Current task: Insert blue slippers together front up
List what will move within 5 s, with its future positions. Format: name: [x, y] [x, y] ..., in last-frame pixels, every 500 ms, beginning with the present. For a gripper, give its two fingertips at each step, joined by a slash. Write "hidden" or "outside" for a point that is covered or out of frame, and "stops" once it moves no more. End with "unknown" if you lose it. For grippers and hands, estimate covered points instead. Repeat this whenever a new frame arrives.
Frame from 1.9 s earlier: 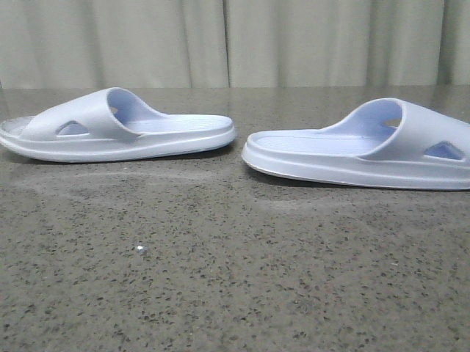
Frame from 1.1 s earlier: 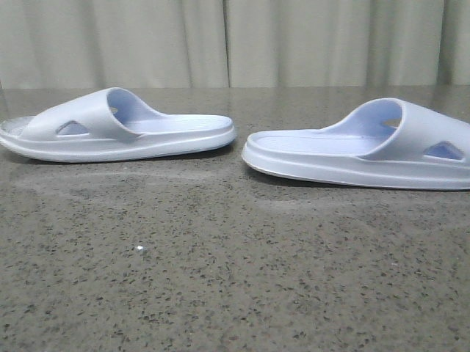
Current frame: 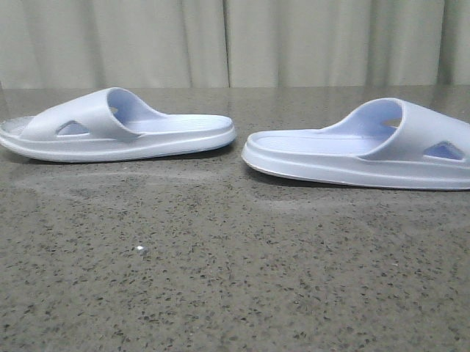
light blue slipper: [116, 130] [116, 130] [116, 130] [116, 130] [116, 130] [116, 130] [116, 130] [117, 129] [118, 129] [121, 125] [125, 101]
left gripper: outside outside outside outside outside [24, 99]/[0, 145] [27, 103]/[4, 146] [32, 109]/[10, 149] [37, 115]/[16, 151] [33, 117]/[22, 144] [34, 95]/[21, 115]

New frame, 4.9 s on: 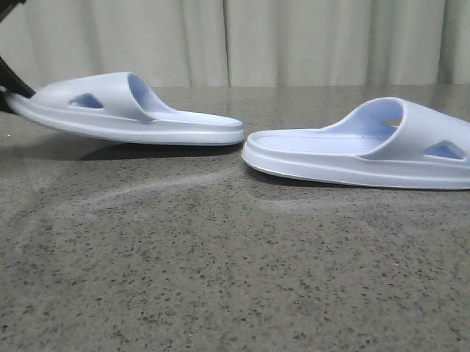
light blue slipper: [122, 112] [140, 49] [151, 10] [152, 11] [152, 11] [152, 11] [153, 11] [123, 31] [140, 43] [193, 21] [216, 16]
light blue slipper: [372, 149] [372, 149] [372, 149] [370, 149] [367, 146] [364, 140] [361, 134] [371, 64] [382, 13] [371, 6] [358, 4]
left gripper: [34, 95]/[21, 115] outside outside outside outside outside outside outside [38, 2]/[25, 27] [73, 1]/[67, 24] outside

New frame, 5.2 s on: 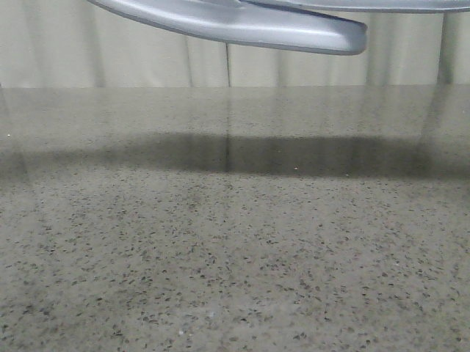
light blue slipper: [226, 15] [210, 33] [203, 43] [213, 40] [270, 14] [267, 17] [237, 53] [208, 90] [183, 123] [182, 137] [182, 142]
light blue slipper: [352, 3] [321, 15] [306, 21] [314, 18] hidden hidden hidden hidden [299, 88] [295, 102] [290, 101]
left gripper: outside outside outside outside outside outside outside outside [96, 76]/[76, 108] [93, 61]/[59, 126] [65, 67]/[36, 125]
right gripper: outside outside [395, 5]/[417, 19] [400, 9]/[422, 27] outside outside outside outside outside outside outside

